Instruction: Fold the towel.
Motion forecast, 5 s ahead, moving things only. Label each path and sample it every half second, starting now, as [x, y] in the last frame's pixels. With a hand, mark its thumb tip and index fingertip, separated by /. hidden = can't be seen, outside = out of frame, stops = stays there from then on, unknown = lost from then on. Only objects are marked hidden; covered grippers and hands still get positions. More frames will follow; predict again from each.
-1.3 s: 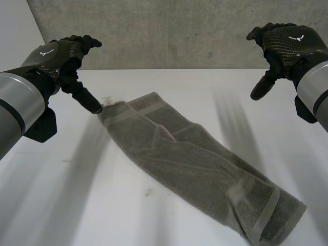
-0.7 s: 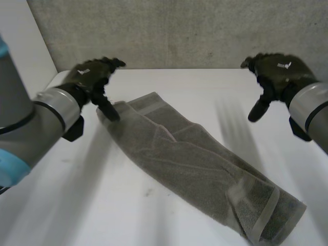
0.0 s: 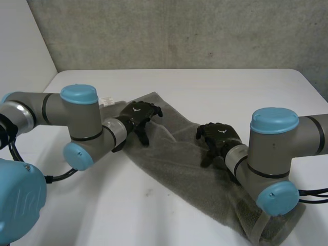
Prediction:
gray towel: [197, 165] [197, 165] [185, 98] [171, 89] [169, 124] [173, 142] [174, 146] [174, 147] [174, 147] [172, 148] [169, 147]
left black robot hand: [147, 144]/[161, 115] [149, 145]/[161, 125] [133, 67]/[139, 55] [122, 91]/[128, 78] [125, 154]/[136, 126] [128, 173]/[146, 128] [130, 169]/[149, 130] [132, 159]/[150, 131] [134, 149]/[151, 133] [113, 148]/[129, 132] [86, 152]/[101, 133]
right black robot hand: [203, 166]/[198, 138] [209, 160]/[202, 140] [225, 76]/[220, 61] [222, 91]/[214, 76] [220, 158]/[206, 138] [228, 190]/[210, 165] [230, 199]/[211, 173] [229, 202]/[210, 176] stops

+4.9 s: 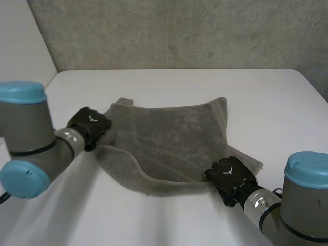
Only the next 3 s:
gray towel: [171, 148] [162, 147] [157, 146] [156, 145] [157, 135] [173, 133] [185, 148]
left black robot hand: [92, 148]/[108, 130] [61, 166]/[73, 146] [52, 154]/[60, 139] [50, 152]/[57, 138] [46, 144]/[53, 131] [40, 134]/[46, 119] [58, 129]/[64, 117]
right black robot hand: [228, 204]/[209, 178] [230, 199]/[211, 175] [249, 192]/[231, 163] [249, 189]/[235, 168] [265, 145]/[257, 133] [304, 109]/[297, 99] [303, 118]/[293, 108]

